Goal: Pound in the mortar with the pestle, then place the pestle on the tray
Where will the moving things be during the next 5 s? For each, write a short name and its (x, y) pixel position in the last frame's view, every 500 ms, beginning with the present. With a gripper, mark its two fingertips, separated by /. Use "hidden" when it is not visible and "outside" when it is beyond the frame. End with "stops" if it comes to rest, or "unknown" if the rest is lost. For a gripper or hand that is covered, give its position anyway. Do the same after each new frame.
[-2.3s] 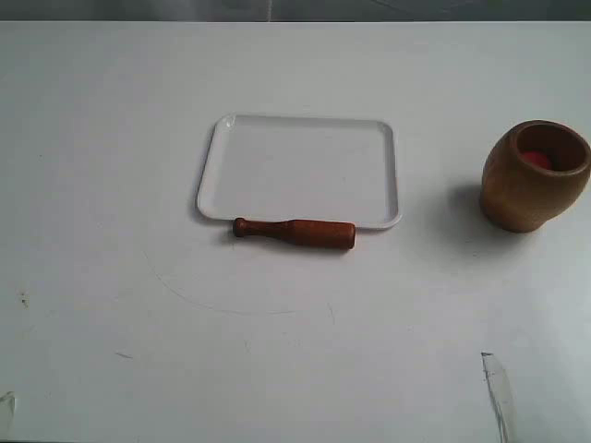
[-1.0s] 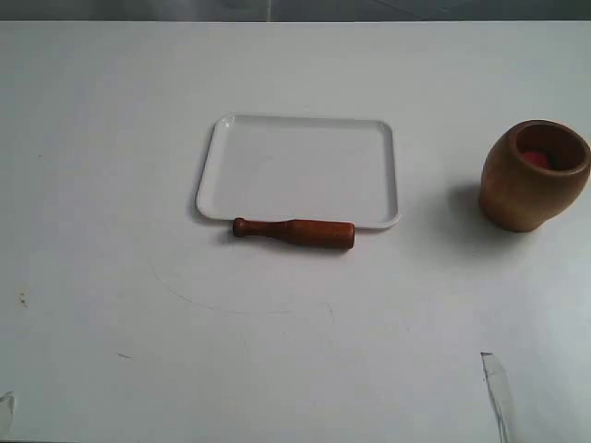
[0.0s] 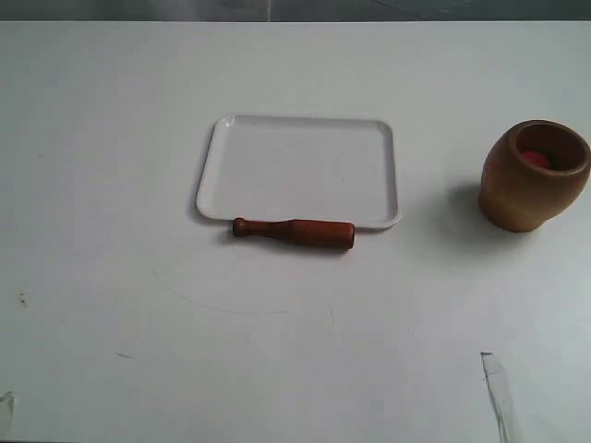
brown wooden pestle: (294, 233) (294, 233) (294, 233) (294, 233) (294, 233) (294, 233) (294, 236) (299, 239) (305, 241) (337, 148) (377, 21)
black robot gripper: outside (356, 143)/(334, 100) (295, 247)/(288, 207) (268, 248)/(263, 213) (251, 249)/(248, 218) (253, 251)/(251, 220) (259, 252)/(257, 227) (262, 250)/(262, 230) (267, 249)/(267, 233) (299, 146)/(308, 135) (340, 5)/(361, 0)

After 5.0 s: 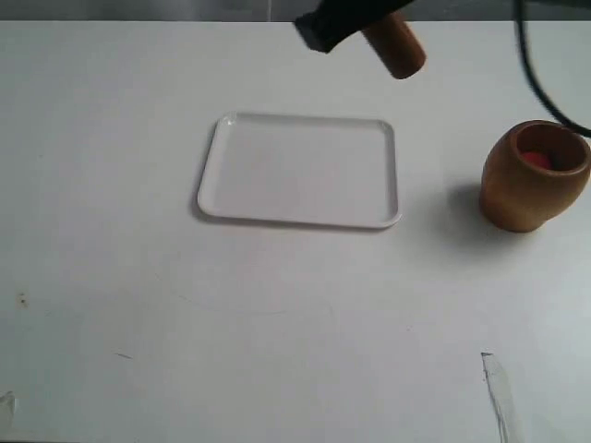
brown wooden pestle: (377, 21) (474, 70) (572, 118) (560, 120) (573, 86) (589, 57) (553, 123) hidden hidden (547, 121) (589, 60)
black robot gripper: (340, 5)/(361, 0) (461, 32)/(476, 32) (583, 60)/(589, 65) (558, 68)/(579, 71) outside outside (546, 72)/(573, 75) outside outside (537, 71)/(564, 73) outside

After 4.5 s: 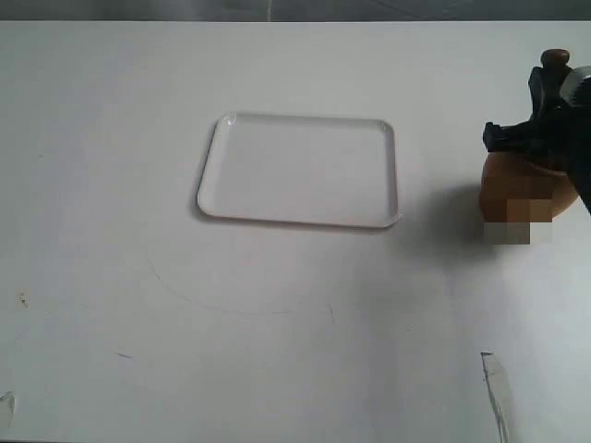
brown wooden pestle: (547, 121) (589, 60) (573, 85) (554, 82) (531, 39) (477, 20) (339, 96) (301, 153) (313, 168) stops
black robot gripper: (537, 71)/(564, 73) outside outside (556, 45)/(585, 48) outside outside (314, 67)/(334, 59) (268, 129)/(286, 117) (277, 147)/(296, 133) (279, 98)/(297, 77) outside

